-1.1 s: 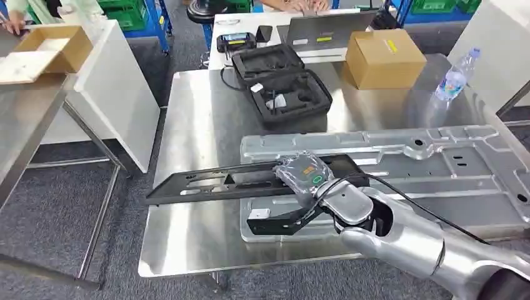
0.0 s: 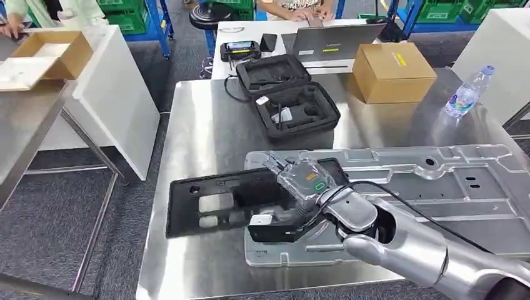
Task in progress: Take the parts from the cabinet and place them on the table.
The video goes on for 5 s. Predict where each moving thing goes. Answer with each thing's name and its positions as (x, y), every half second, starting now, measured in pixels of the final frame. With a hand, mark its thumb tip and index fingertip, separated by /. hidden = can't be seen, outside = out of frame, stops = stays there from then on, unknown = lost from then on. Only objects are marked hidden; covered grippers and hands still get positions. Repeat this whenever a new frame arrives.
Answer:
black plastic plate holder: (258, 197) (247, 200) (267, 195) (258, 184) (267, 164) (263, 150) (262, 138) (251, 119) (251, 104) (252, 89) (249, 75)
silver five-fingered robot hand: (262, 212)/(263, 162) (265, 206)/(267, 157) (255, 205)/(256, 154) (253, 202)/(262, 151) (253, 205)/(257, 155) (253, 204)/(258, 154) (261, 204)/(261, 146) (263, 193)/(268, 139) (261, 188)/(267, 137) (266, 175)/(276, 124) (272, 157)/(288, 106)

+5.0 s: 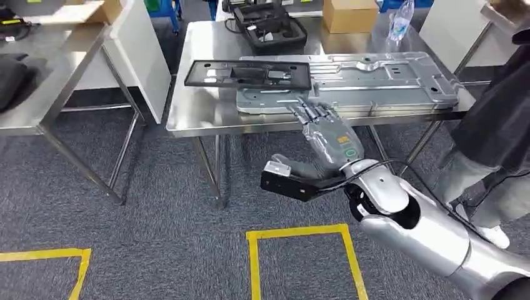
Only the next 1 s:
black plastic plate holder: (249, 75) (252, 62) (250, 52)
silver five-fingered robot hand: (272, 157)/(288, 106) (278, 154)/(296, 104) (281, 149)/(301, 99)

